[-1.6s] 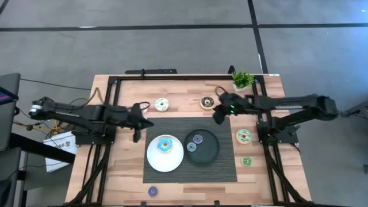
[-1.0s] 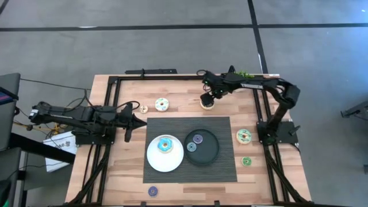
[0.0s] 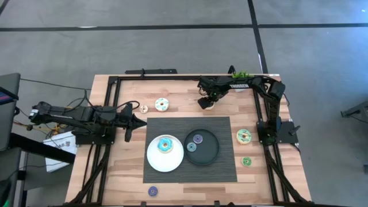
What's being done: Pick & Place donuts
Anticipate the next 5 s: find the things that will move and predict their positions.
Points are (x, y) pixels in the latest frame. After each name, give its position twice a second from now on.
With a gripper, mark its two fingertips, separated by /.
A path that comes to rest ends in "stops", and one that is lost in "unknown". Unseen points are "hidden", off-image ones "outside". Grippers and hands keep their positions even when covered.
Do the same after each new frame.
chocolate sprinkled donut: (208, 103) (208, 103) (208, 103) (208, 103) (193, 121) (173, 141) hidden hidden hidden hidden hidden
robot's right gripper: (207, 104)/(214, 100) (207, 104)/(213, 100) (208, 104)/(212, 101) (208, 101)/(212, 98) (202, 109)/(206, 105) (172, 140)/(176, 135) (172, 152)/(176, 148) (175, 150)/(179, 145) (174, 151)/(179, 144) (173, 152)/(179, 145) (172, 157)/(177, 149)

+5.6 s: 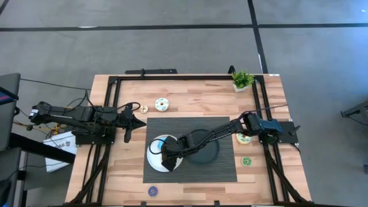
robot's left gripper: (147, 124)/(147, 124) (147, 124)/(147, 124) (147, 124)/(147, 124) (147, 124)/(147, 124) (146, 138)/(146, 138) (152, 156)/(152, 156) (164, 162)/(164, 162) (165, 163)/(165, 163) (164, 164)/(164, 164) (164, 166)/(164, 166) (163, 167)/(163, 167)

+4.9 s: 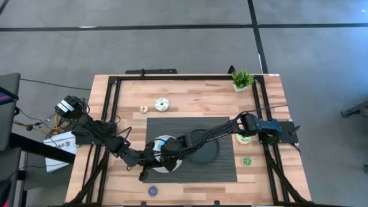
robot's left gripper: (163, 167)/(163, 167) (163, 167)/(163, 167) (161, 159)/(161, 159) (161, 155)/(161, 155) (157, 173)/(157, 173) (156, 186)/(156, 186) (156, 182)/(161, 186) (153, 182)/(162, 186) (151, 184)/(160, 187) (149, 189)/(158, 192) (150, 190)/(160, 192)
robot's right gripper: (171, 162)/(178, 154) (175, 155)/(181, 146) (190, 146)/(190, 146) (219, 145)/(219, 145) (229, 139)/(229, 139) (230, 137)/(230, 137) (231, 137)/(231, 137) (230, 137)/(230, 137) (230, 133)/(230, 133) stops

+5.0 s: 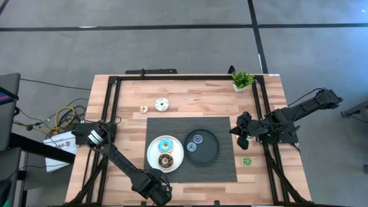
robot's left gripper: (150, 190)/(160, 192) (152, 191)/(158, 192) (160, 180)/(166, 184) (179, 140)/(184, 145) (194, 132)/(198, 137) (193, 136)/(198, 140) (191, 137)/(197, 142) (190, 135)/(198, 142) (181, 115)/(189, 123) (163, 107)/(165, 109) (160, 98)/(162, 100)
robot's right gripper: (230, 132)/(230, 132) (230, 132)/(230, 132) (230, 132)/(230, 132) (230, 132)/(230, 132) (230, 132)/(230, 132) (230, 132)/(230, 132) (230, 132)/(230, 132) (230, 132)/(230, 132) (230, 131)/(230, 131) (229, 124)/(229, 124) (228, 117)/(228, 117)

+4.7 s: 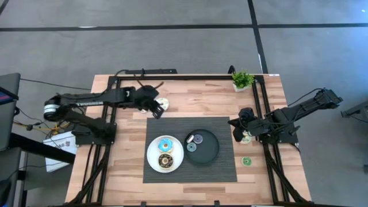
white donut with blue drizzle: (162, 105) (162, 105) (162, 105) (162, 105) (161, 111) (159, 125) (157, 140) (157, 149) (156, 152) stops
robot's left gripper: (160, 104)/(160, 105) (158, 96)/(162, 99) (157, 98)/(162, 104) (157, 100)/(162, 105) (158, 101)/(161, 104) (157, 106)/(160, 108) (152, 138)/(155, 140) (152, 149)/(155, 150) (149, 150)/(154, 153) (147, 151)/(155, 155) (143, 141)/(151, 146)
robot's right gripper: (228, 122)/(228, 122) (226, 116)/(226, 116) (221, 119)/(221, 119) (220, 119)/(220, 119) (221, 119)/(221, 119) (220, 125)/(220, 125) (219, 130)/(219, 130) stops

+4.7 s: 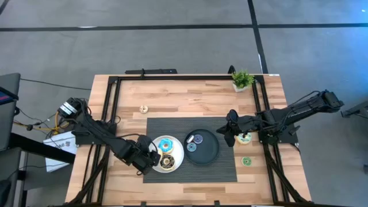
small green donut: (247, 162) (247, 162) (247, 162) (247, 162) (247, 162) hidden hidden hidden hidden (212, 145) hidden
robot's left gripper: (148, 149)/(156, 154) (139, 133)/(147, 136) (155, 123)/(156, 128) (156, 116)/(156, 116) (152, 111)/(152, 111) stops
robot's right gripper: (217, 131)/(217, 131) (217, 131)/(217, 131) (217, 131)/(217, 131) (223, 125)/(223, 125) (240, 147)/(240, 147) (244, 162)/(253, 160) (242, 161)/(254, 159) (242, 162)/(249, 161) (227, 153)/(231, 151) (209, 148)/(212, 144) (206, 148)/(211, 142)

